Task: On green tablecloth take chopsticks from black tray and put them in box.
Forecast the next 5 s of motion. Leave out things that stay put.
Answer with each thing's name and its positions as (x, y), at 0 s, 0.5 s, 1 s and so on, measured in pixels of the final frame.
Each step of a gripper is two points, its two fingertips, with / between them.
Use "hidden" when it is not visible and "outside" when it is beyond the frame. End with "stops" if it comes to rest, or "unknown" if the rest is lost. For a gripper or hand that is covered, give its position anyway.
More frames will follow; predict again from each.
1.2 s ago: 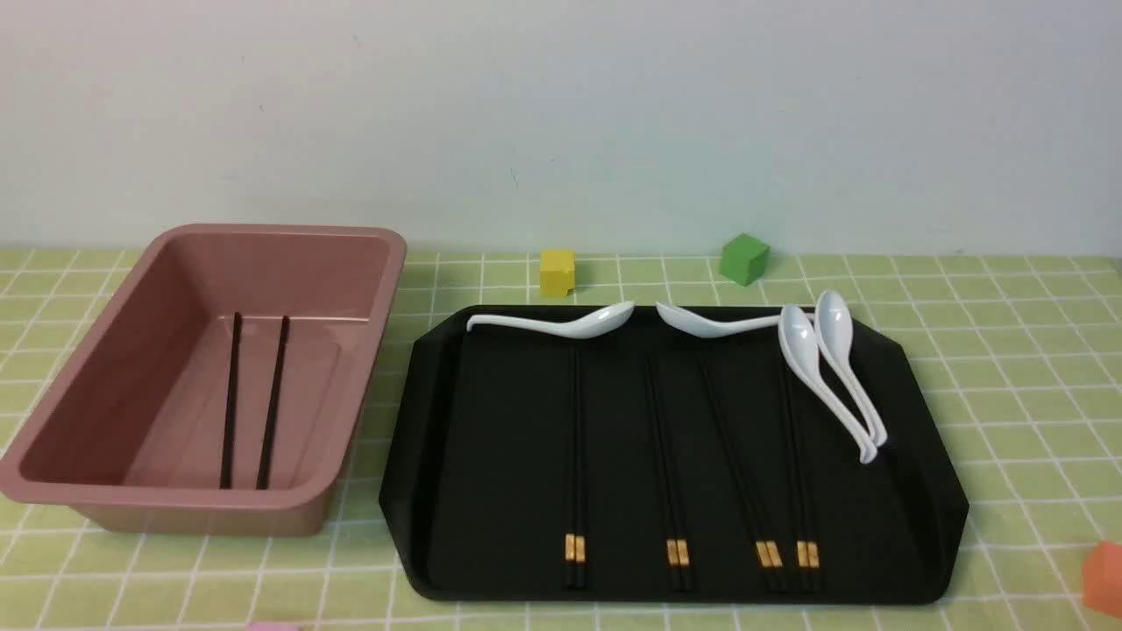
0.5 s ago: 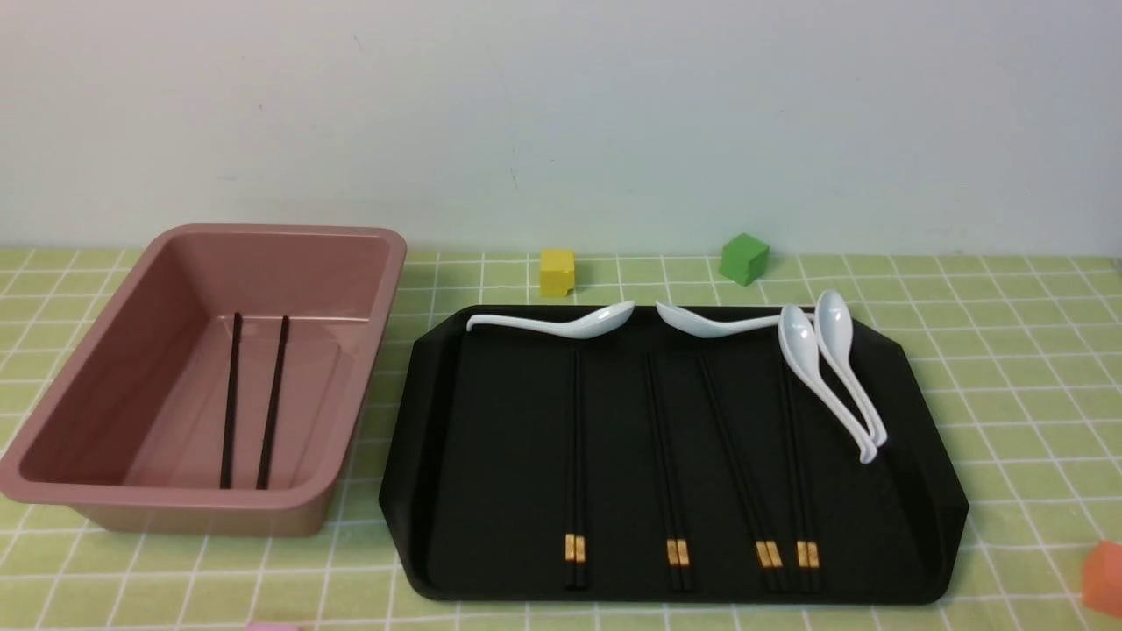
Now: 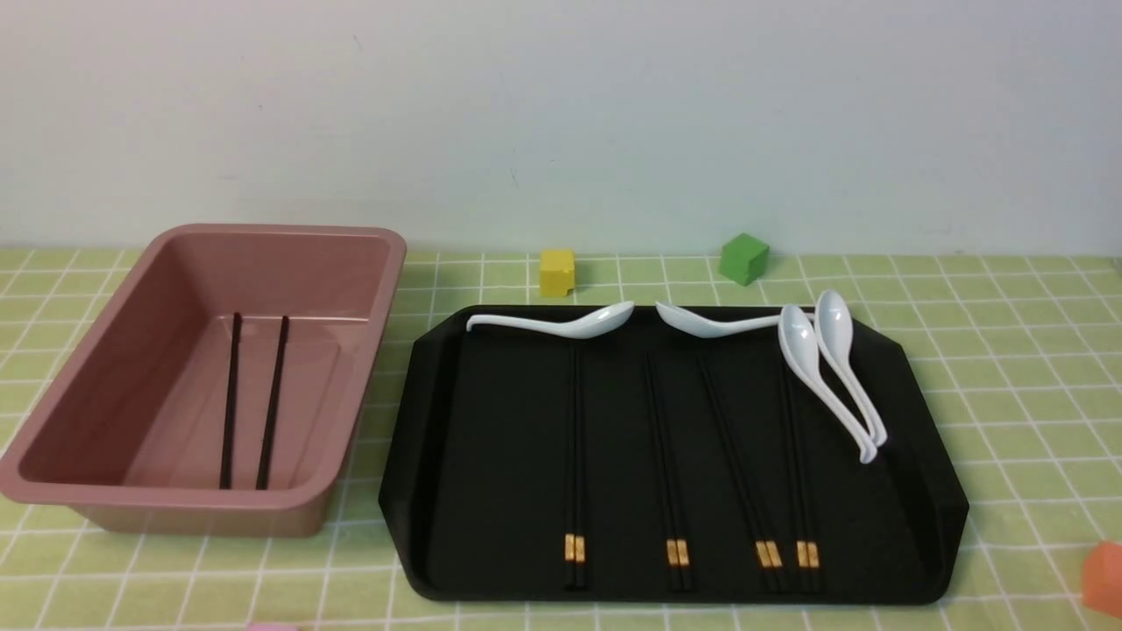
pair of black chopsticks with gold bands: (575, 464) (575, 464) (575, 464) (575, 464) (575, 464) (549, 451) (421, 382) (293, 313) (264, 344) (286, 395) (289, 401)
robot's left gripper: outside (65, 443)/(65, 443) (367, 571)/(367, 571) (577, 509)/(583, 508) (569, 499)/(611, 495) (566, 511)/(607, 509) (572, 468)/(589, 466) (275, 301)/(295, 296) (248, 364)/(269, 360) (167, 259)/(190, 255) (30, 371)/(30, 371)

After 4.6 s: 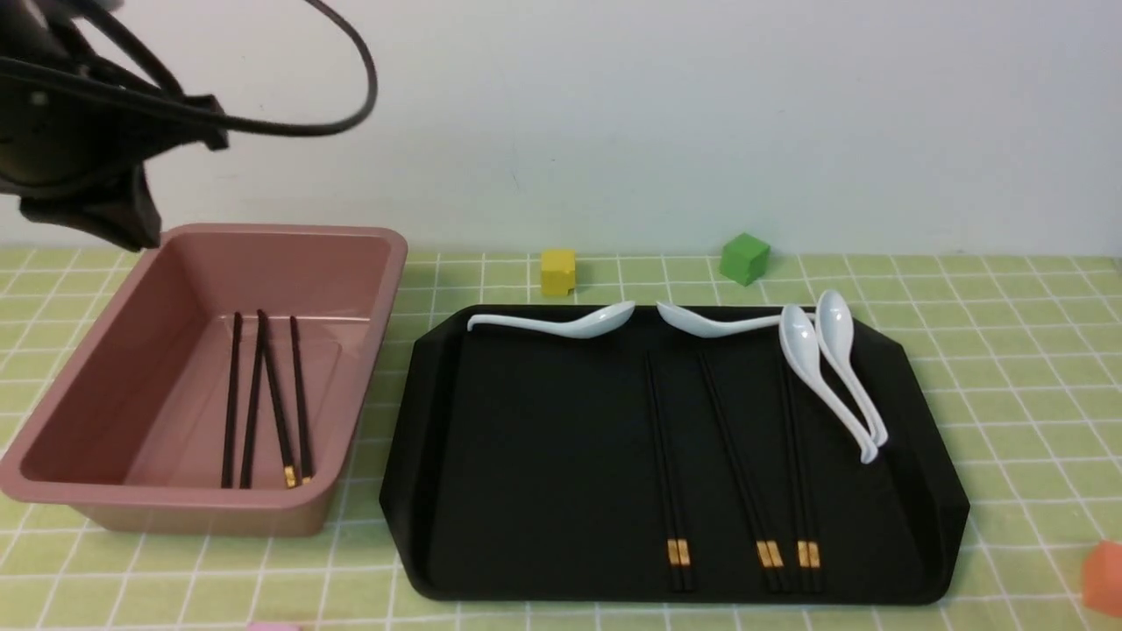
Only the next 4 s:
robot's left gripper: (138, 235)/(143, 234) (20, 412)/(20, 412) (32, 539)/(32, 539) (39, 540)/(39, 540) outside outside stops

